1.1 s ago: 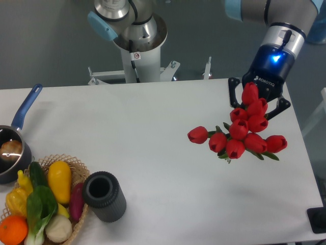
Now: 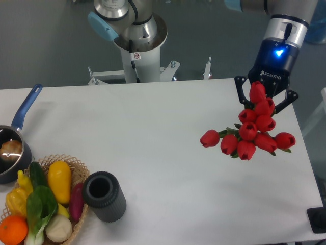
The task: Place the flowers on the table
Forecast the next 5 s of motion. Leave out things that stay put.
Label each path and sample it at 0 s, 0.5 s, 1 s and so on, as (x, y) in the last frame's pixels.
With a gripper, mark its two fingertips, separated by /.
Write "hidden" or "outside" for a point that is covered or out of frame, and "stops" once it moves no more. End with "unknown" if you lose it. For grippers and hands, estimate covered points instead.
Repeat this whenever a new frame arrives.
bunch of red tulips: (253, 128) (243, 131) (217, 138) (201, 144) (194, 147) (188, 149) (185, 149) (185, 148) (186, 146) (185, 147) (184, 149)
gripper: (256, 128)/(245, 125) (251, 128)/(241, 125) (224, 133)/(215, 130) (211, 137)/(202, 134) (204, 140)/(196, 136) (198, 141)/(190, 138) (193, 143)/(186, 139) (193, 140)/(186, 136) (194, 139)/(187, 135) (192, 142)/(184, 137) (190, 145)/(182, 140)

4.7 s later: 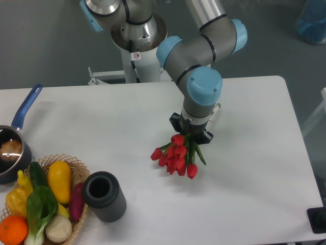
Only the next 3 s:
bunch of red tulips: (184, 148) (183, 149) (183, 152) (184, 155) stops
gripper: (191, 143)/(184, 138) (190, 145)/(181, 140) (189, 146)/(181, 140) (193, 147)/(179, 139) (202, 147)/(178, 133) (211, 143)/(184, 131) (225, 143)/(194, 133)

